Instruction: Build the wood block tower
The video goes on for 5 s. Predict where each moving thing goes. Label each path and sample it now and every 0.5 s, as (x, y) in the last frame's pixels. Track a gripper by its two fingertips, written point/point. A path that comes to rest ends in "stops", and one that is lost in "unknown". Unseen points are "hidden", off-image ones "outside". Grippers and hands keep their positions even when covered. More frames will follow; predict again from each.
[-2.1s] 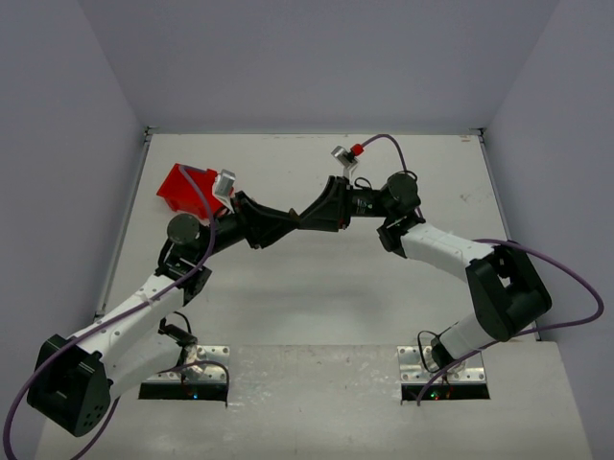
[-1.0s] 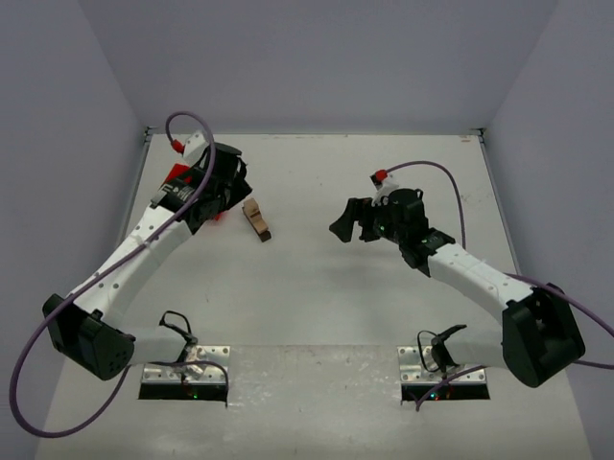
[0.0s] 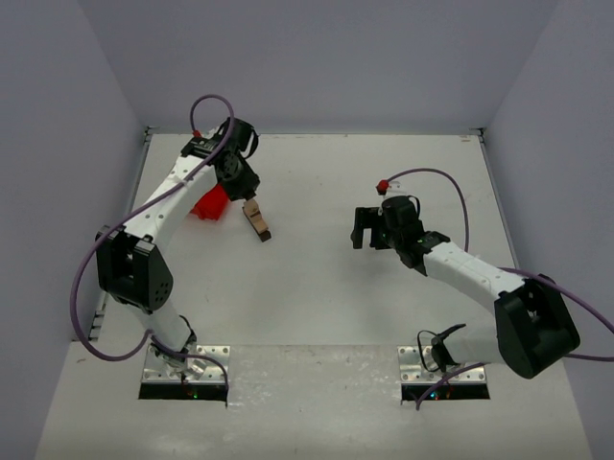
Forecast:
robot's left gripper: (244, 195)/(251, 191) (247, 202)/(254, 198) (245, 201)/(251, 197) (246, 202)/(252, 197) (246, 203)/(252, 199) (247, 205)/(254, 200) (247, 205)/(253, 200) (244, 204)/(257, 194) (232, 210)/(258, 189) (222, 203)/(247, 182) (182, 213)/(204, 187)
robot's right gripper: (352, 234)/(382, 234) (353, 234)/(383, 234) (354, 236)/(384, 236) (355, 236)/(385, 236) (356, 235)/(387, 235) (359, 236)/(390, 236) (360, 235)/(391, 236) (360, 235)/(391, 236) (358, 236)/(388, 237) (331, 247)/(358, 235) (273, 229)/(295, 205)

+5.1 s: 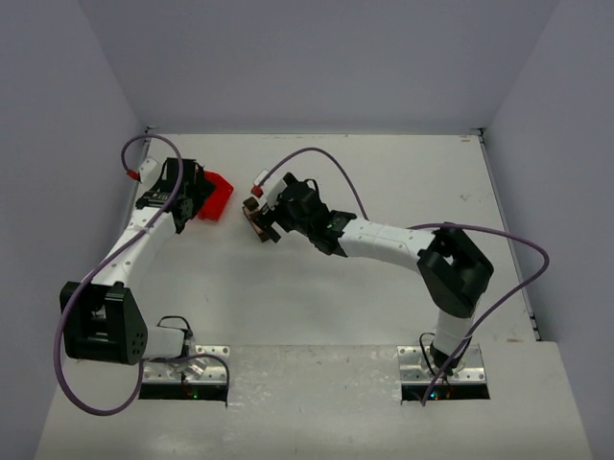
robot's left gripper: (182, 218)/(205, 193) (177, 220)/(199, 194) (179, 221)/(201, 195) (214, 210)/(236, 189) (238, 200)/(258, 183) (241, 198)/(260, 181) (231, 202)/(251, 183) (200, 214)/(222, 190) (181, 218)/(202, 192) stops
robot's right gripper: (264, 221)/(286, 196) (254, 208)/(277, 184) (256, 212)/(279, 189) (283, 217)/(311, 197) (303, 221)/(333, 204) (306, 220)/(336, 203) (302, 225)/(332, 207) (258, 215)/(286, 196) (237, 202)/(258, 190) (242, 200)/(255, 193) (243, 199)/(253, 193)

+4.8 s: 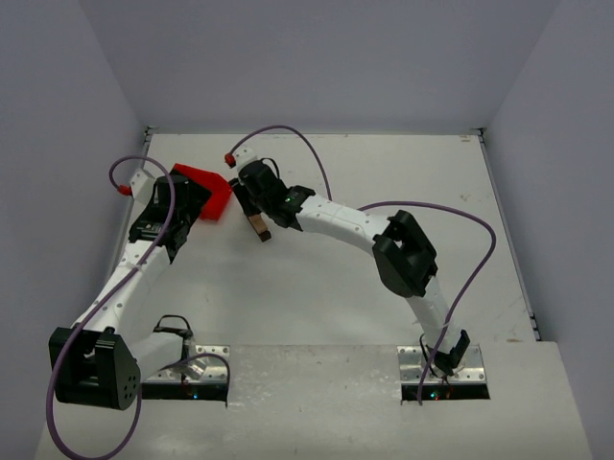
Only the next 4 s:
robot's right gripper: (243, 199)/(254, 193) (244, 198)/(252, 194) (244, 198)/(251, 194) (244, 197)/(252, 194) (243, 197)/(251, 193) (242, 198)/(251, 194) (238, 200)/(256, 193) (246, 210)/(276, 195) (362, 228)/(396, 227)

